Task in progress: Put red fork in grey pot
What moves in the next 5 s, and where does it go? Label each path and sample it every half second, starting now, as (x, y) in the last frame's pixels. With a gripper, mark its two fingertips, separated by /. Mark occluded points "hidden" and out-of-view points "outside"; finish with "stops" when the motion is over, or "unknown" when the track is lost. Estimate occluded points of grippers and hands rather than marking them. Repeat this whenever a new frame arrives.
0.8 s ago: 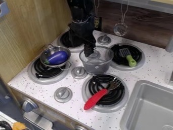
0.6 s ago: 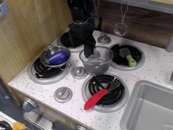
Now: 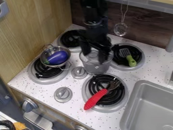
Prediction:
red-handled fork: (102, 94) (102, 94) (102, 94) (102, 94) (102, 94) (100, 91) (102, 86) (105, 78) (102, 63) (92, 53) (90, 53)
black robot gripper: (86, 55)/(101, 64) (95, 77)/(112, 89) (93, 90)/(110, 99) (91, 95)/(107, 104) (93, 94)/(104, 101) (95, 92)/(102, 96) (99, 87)/(105, 91) (102, 78)/(109, 82) (98, 63)/(105, 66) (89, 52)/(95, 56) (86, 53)/(92, 56)

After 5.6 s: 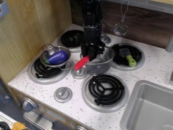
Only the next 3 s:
red-handled fork: (90, 58) (90, 60) (88, 61) (88, 61) stops
black robot gripper: (85, 58)/(91, 61) (83, 59)/(94, 62) (80, 59)/(94, 64) (85, 56)/(101, 62) (90, 53)/(108, 59) (96, 58)/(116, 64) (93, 62)/(115, 68)

